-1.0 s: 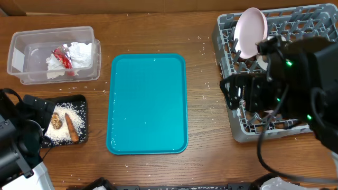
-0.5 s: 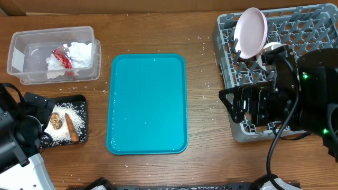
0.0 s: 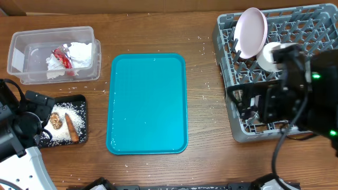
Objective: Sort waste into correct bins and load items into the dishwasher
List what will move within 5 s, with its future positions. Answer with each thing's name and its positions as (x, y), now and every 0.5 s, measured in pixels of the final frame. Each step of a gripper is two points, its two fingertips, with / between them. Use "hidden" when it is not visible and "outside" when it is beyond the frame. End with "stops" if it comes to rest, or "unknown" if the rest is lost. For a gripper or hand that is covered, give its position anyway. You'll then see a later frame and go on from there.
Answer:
robot's left gripper: (33, 135)/(45, 102) (34, 134)/(46, 102) (35, 133)/(48, 102) (35, 133)/(48, 102) (35, 133)/(48, 102) (35, 133)/(48, 102) (35, 133)/(48, 102) (35, 133)/(48, 102) (35, 133)/(48, 102) (39, 133)/(59, 103) (72, 103)/(100, 93)
robot's right gripper: (231, 89)/(266, 84) (281, 87)/(319, 89) (244, 98)/(273, 86) (240, 111)/(267, 98) (247, 104)/(273, 98) (248, 105)/(273, 107) stops

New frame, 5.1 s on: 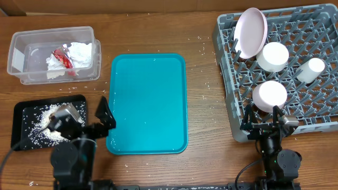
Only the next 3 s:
robot's left gripper: (76, 106)/(104, 98) (81, 111)/(107, 106) (85, 113)/(110, 107) (87, 115)/(112, 109) stops

